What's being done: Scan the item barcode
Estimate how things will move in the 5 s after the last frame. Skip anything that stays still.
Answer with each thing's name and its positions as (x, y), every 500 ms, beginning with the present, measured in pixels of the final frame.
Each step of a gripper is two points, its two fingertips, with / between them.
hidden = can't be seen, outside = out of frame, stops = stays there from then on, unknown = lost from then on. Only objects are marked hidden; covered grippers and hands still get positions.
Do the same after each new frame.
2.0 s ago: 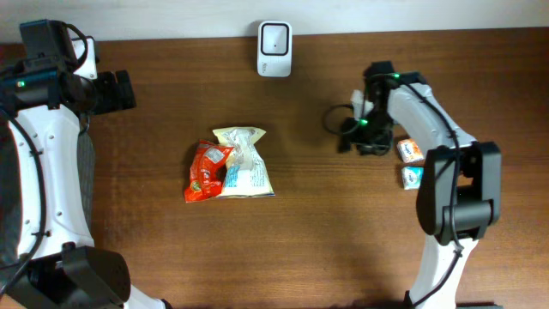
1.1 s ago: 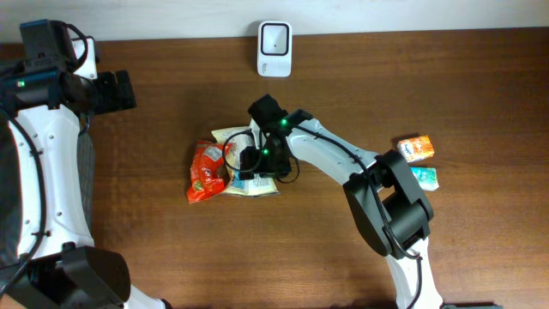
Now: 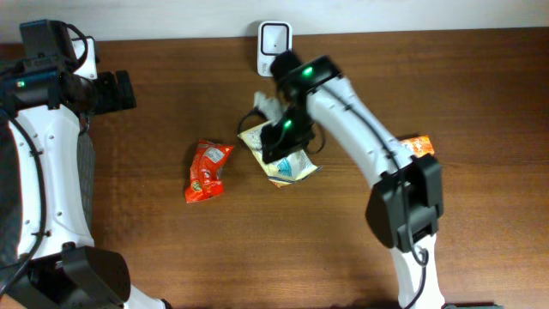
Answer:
cream snack bag: (280, 152) (287, 160) (300, 154) (299, 155) (297, 156) (295, 157) (295, 162) (295, 164) (294, 168) (296, 181) (297, 194)
right gripper: (266, 160)/(263, 134) (289, 198)/(309, 191) (230, 208)/(254, 205) (252, 185)/(273, 184) (281, 157)/(299, 158) (304, 134)/(320, 136) (303, 130)/(322, 132) (286, 157)/(299, 147) (263, 194)/(265, 171) (279, 184)/(285, 170) (295, 173)/(305, 168)

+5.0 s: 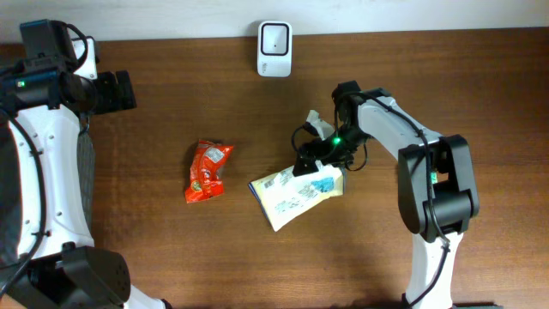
cream snack bag: (297, 194) (297, 165) (298, 136) (302, 72) (304, 26) (300, 31) (299, 28) (300, 29) (305, 17) (305, 50) (359, 126)
right gripper: (295, 173)/(305, 168) (304, 151)/(309, 145) (314, 128)/(313, 122) (308, 62)/(310, 61) (296, 13)/(304, 16) (291, 22)/(299, 24) (288, 19)/(296, 22) (288, 21)/(296, 23) (289, 8)/(298, 10) (302, 49)/(304, 46) (378, 135)/(374, 127)

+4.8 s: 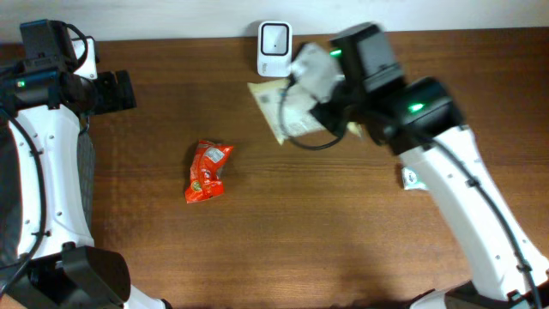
cream snack bag: (302, 110) (444, 151) (454, 156) stops
red snack bag: (207, 171) (207, 171) (207, 171) (206, 171) (203, 172) (202, 172) (223, 168) (219, 171) (236, 156) (268, 131) (272, 108)
right gripper: (319, 120)/(313, 111) (468, 158)/(466, 151) (411, 113)/(416, 94) (219, 160)/(226, 139) (214, 187)/(215, 164) (213, 194)/(209, 173) (269, 142)/(279, 120) (219, 171)/(224, 158) (247, 162)/(248, 154) (282, 141)/(281, 136) (287, 119)/(287, 116)

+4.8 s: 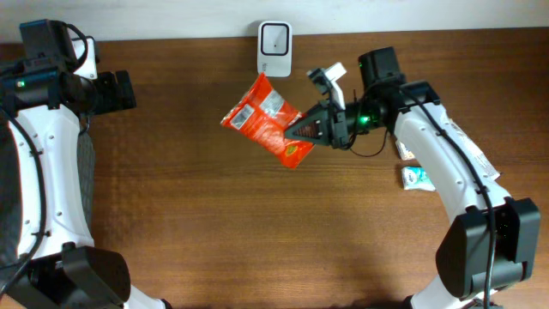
red snack bag: (269, 121) (276, 87) (284, 54) (289, 32) (287, 32) (318, 58) (417, 140) (417, 165) stops
right gripper: (286, 136)/(285, 131) (289, 95)/(291, 93) (292, 54)/(297, 55) (294, 28)/(301, 30) (294, 34)/(297, 32) (328, 68)/(326, 60) (424, 124)/(424, 109) (416, 116)/(420, 89) (397, 147)/(418, 124) (378, 177)/(417, 158) (367, 196)/(416, 179)

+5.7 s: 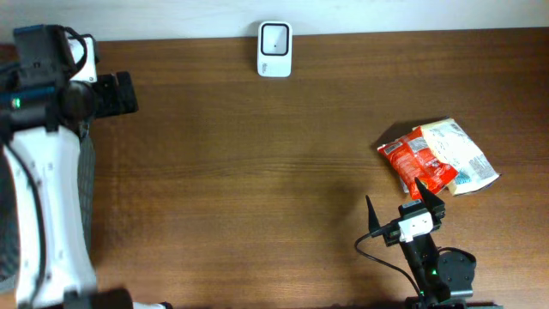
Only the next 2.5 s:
left gripper: (130, 76)/(136, 108) (139, 142)/(173, 159) (143, 184)/(195, 191) (141, 189)/(194, 196) stops

